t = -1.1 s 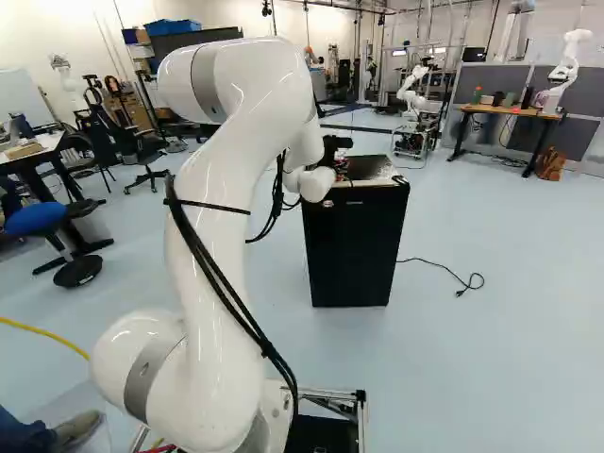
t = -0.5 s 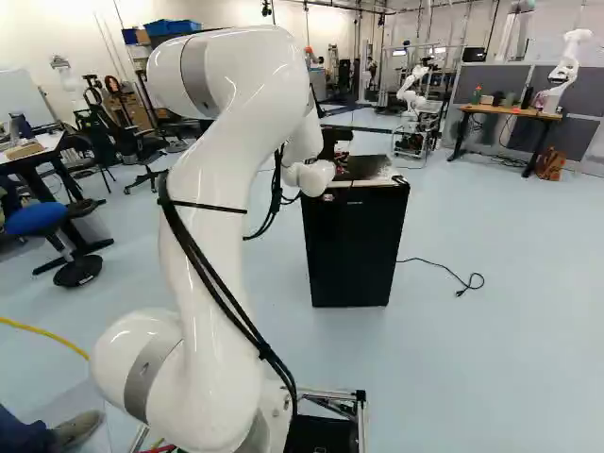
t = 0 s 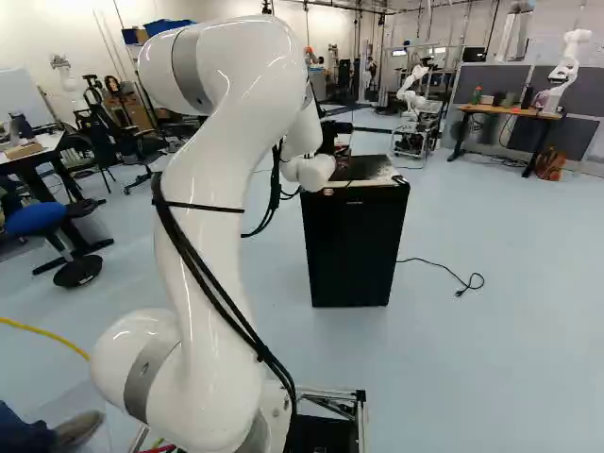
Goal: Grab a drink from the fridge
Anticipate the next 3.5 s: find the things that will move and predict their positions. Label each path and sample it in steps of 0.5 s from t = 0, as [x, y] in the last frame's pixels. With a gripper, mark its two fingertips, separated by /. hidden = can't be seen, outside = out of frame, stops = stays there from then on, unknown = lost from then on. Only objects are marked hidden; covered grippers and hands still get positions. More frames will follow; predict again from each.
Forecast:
black and red robot gripper: [331, 148]/[348, 150] [329, 147]/[346, 149] [323, 150]/[340, 152] [312, 157]/[330, 159] [298, 169]/[316, 172] [284, 185]/[304, 187] [275, 200]/[297, 203] [271, 210]/[293, 214]

